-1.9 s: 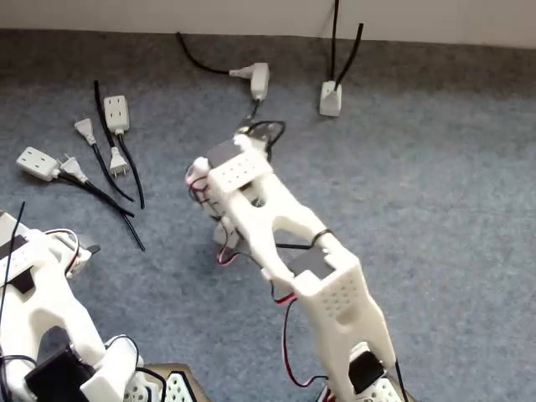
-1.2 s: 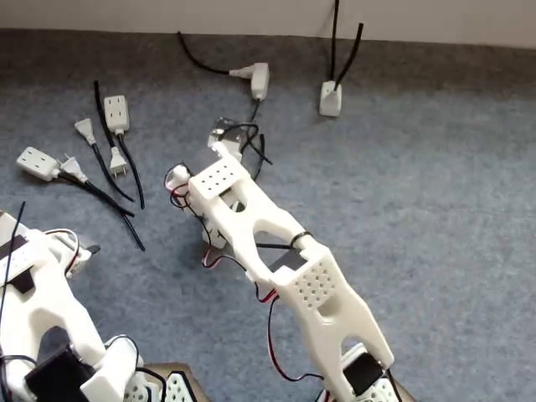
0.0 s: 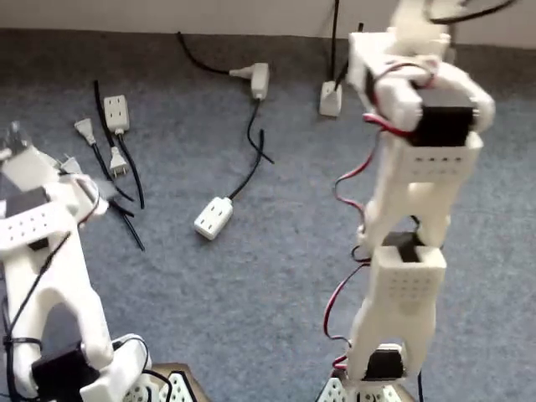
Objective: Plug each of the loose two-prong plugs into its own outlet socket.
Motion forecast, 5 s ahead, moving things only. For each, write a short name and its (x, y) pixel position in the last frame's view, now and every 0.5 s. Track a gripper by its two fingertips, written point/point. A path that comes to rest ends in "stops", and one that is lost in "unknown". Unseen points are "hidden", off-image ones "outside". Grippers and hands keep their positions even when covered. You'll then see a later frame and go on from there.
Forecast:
white two-prong plug with black cord: (118, 162) (118, 162) (118, 162) (118, 163) (118, 164) (117, 166) (117, 166) (118, 166) (122, 167) (124, 179) (121, 217)
white outlet socket with black cord: (116, 115) (116, 115) (116, 115) (116, 117) (116, 119) (113, 121) (113, 121) (113, 120) (113, 120) (116, 122) (118, 127)
left gripper: (116, 189)/(67, 211) (120, 126)/(70, 149) (122, 150)/(84, 167) (126, 154)/(91, 169) (126, 156)/(95, 170) (120, 153)/(87, 163) (134, 157)/(94, 167) (140, 158)/(102, 167) (137, 157)/(108, 167) (133, 171)/(113, 178) (131, 209)/(110, 213)
right gripper: (384, 94)/(417, 96) (483, 105)/(513, 115) (518, 114)/(534, 126) (518, 114)/(534, 126) (518, 114)/(534, 126) (518, 114)/(534, 126) outside outside outside outside outside

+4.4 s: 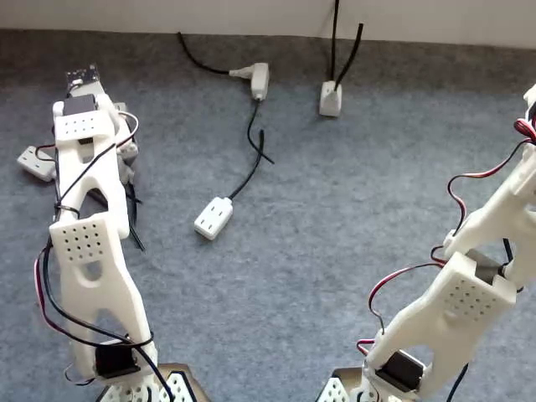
white two-prong plug with black cord: (124, 172) (122, 209) (120, 246) (119, 281) (125, 297) (120, 296) (98, 289) (91, 285) stops
white outlet socket with black cord: (116, 121) (118, 126) (120, 130) stops
left gripper: (133, 163)/(114, 171) (131, 201)/(111, 206) (129, 239)/(108, 241) (129, 273)/(106, 272) (135, 286)/(106, 282) (132, 289)/(99, 283) (110, 288)/(85, 280) (99, 286)/(79, 279) (98, 291)/(80, 278) (94, 301)/(78, 280) (94, 292)/(80, 277)

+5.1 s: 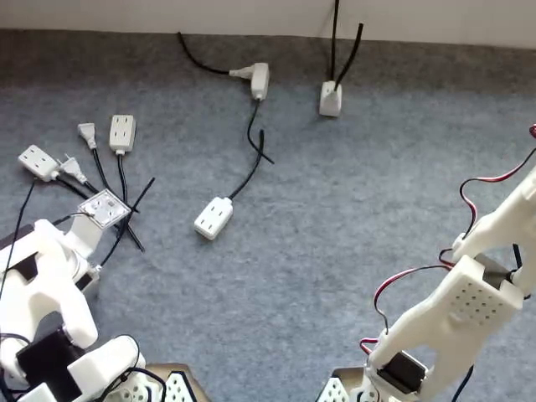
white two-prong plug with black cord: (90, 281) hidden hidden hidden (102, 160) (124, 142) (163, 150) (168, 151) (182, 159) (193, 163) (193, 159)
left gripper: (94, 290)/(81, 276) (100, 270)/(89, 257) (106, 251)/(96, 238) (112, 208)/(96, 204) (116, 149)/(92, 159) (142, 132)/(120, 147) (178, 140)/(158, 153) (176, 140)/(168, 155) (186, 151)/(184, 164) (198, 156)/(196, 169) (200, 152)/(195, 166)
right gripper: outside outside outside outside (509, 111)/(533, 125) (437, 107)/(469, 117) (369, 149)/(402, 151) (324, 180)/(357, 174) (260, 204)/(290, 190) (224, 192)/(252, 176) (224, 156)/(253, 142)

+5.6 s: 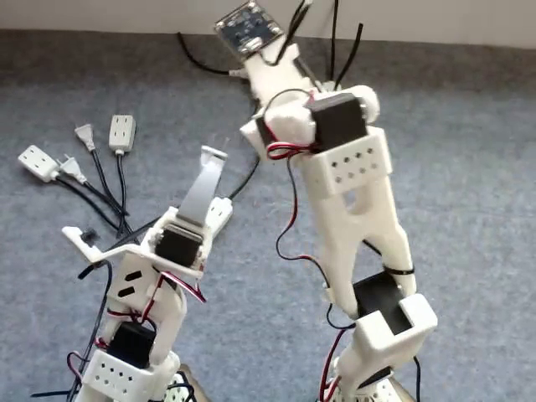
white outlet socket with black cord: (214, 218) (214, 218) (214, 218) (214, 218) (214, 218) (214, 218) (218, 219) (226, 212) (231, 211) (234, 211) (235, 209)
white two-prong plug with black cord: (210, 162) (191, 152) hidden hidden hidden (204, 213) (206, 216) (212, 208) (218, 207) stops
left gripper: (214, 161)/(208, 172) (193, 147)/(188, 159) (182, 172)/(175, 180) (188, 198)/(179, 203) (199, 204)/(189, 210) (208, 209)/(198, 217) (211, 211)/(201, 219) (216, 204)/(206, 212) (222, 202)/(211, 209) (233, 203)/(213, 206) (241, 211)/(212, 198)
right gripper: (260, 125)/(291, 112) (326, 105)/(358, 97) stops

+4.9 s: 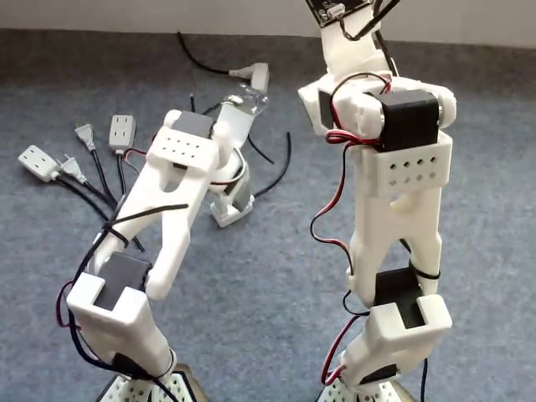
white outlet socket with black cord: (234, 210) (237, 203) (242, 182) (242, 143) (234, 119) stops
white two-prong plug with black cord: (221, 205) hidden hidden hidden hidden hidden hidden (211, 126) stops
white socket with plug attached: (255, 80) (255, 80) (255, 80) (256, 76) (258, 70) stops
left gripper: (242, 209)/(211, 199) (236, 219)/(215, 195) (236, 208)/(222, 176) (238, 167)/(226, 137) (230, 140)/(220, 112) (223, 135)/(205, 113) (223, 117)/(180, 108) (190, 99)/(130, 106) (152, 123)/(106, 126) (139, 140)/(107, 137) (137, 142)/(111, 136)

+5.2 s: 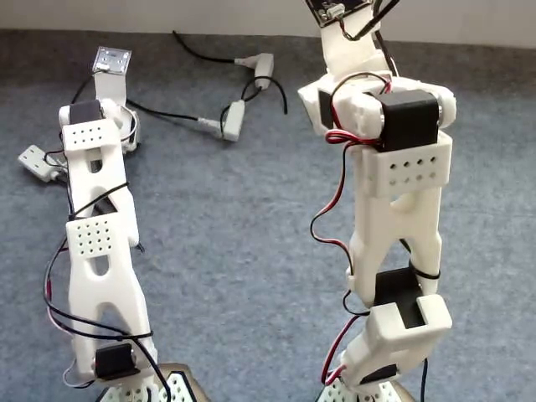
white outlet socket with black cord: (123, 134) (142, 124) (178, 145) (193, 210) (203, 242) (211, 239) (214, 235) stops
left gripper: (137, 142)/(111, 136) (158, 132)/(130, 121) (195, 159)/(167, 142) (205, 229)/(182, 207) (212, 263)/(192, 237) (222, 256)/(198, 234) (198, 211)/(163, 197) (153, 145)/(113, 143) (128, 127)/(93, 131) (116, 137)/(84, 142) (108, 140)/(77, 146)
right gripper: (326, 105)/(358, 97) (326, 105)/(358, 97) (338, 101)/(371, 96) stops

